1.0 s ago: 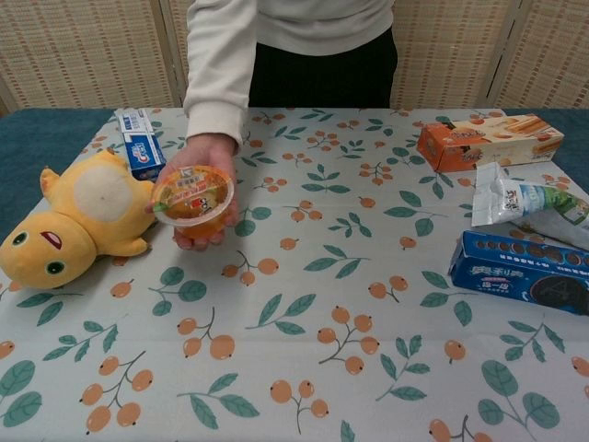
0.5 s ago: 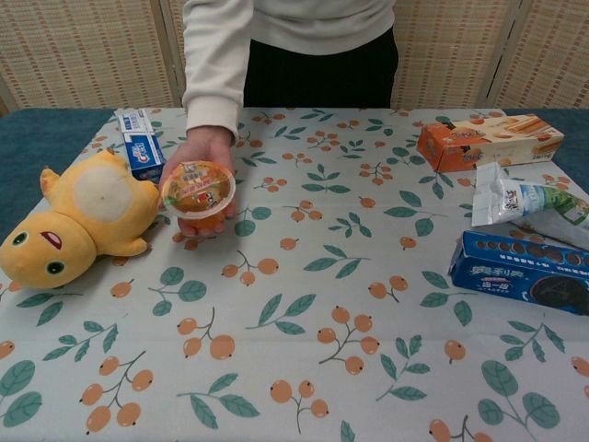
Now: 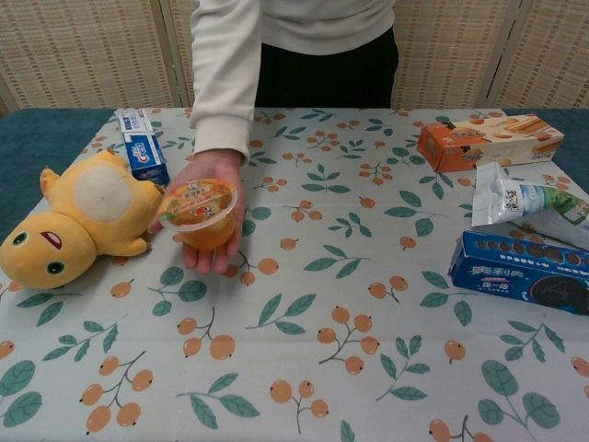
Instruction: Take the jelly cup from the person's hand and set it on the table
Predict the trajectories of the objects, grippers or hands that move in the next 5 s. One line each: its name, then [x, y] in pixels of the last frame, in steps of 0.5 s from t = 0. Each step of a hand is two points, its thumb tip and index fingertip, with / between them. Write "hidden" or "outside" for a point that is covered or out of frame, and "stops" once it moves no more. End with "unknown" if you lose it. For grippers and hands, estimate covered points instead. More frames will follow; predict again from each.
orange jelly cup: [200, 213] [198, 212] [197, 210] [196, 207] [196, 206] [194, 204] [180, 195] [149, 219] [139, 278] [142, 291] [141, 287]
human hand: [151, 230]/[190, 266] [136, 222]/[181, 268] [137, 223]/[179, 267] [139, 226]/[173, 264] [139, 223]/[172, 263] [139, 224]/[173, 263] [134, 223]/[172, 263] [138, 215]/[175, 261] [143, 215]/[180, 257] [145, 218]/[183, 253] [151, 218]/[188, 247]
silver five-fingered robot hand: outside outside [19, 161]/[85, 91] [111, 208]/[190, 138] [175, 218]/[242, 161] [177, 231]/[244, 186] [169, 221]/[229, 178] [138, 248]/[204, 206] [125, 309]/[199, 267] [124, 320]/[200, 276] [102, 293]/[194, 230]

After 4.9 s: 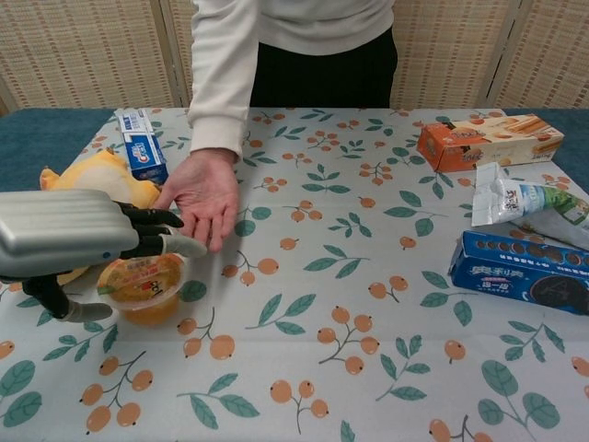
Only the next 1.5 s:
human hand: [151, 217]/[185, 249] [150, 219]/[195, 245] [143, 214]/[186, 244] [123, 195]/[163, 229]
silver five-fingered robot hand: [111, 311]/[205, 251] [74, 238]/[160, 165] outside outside

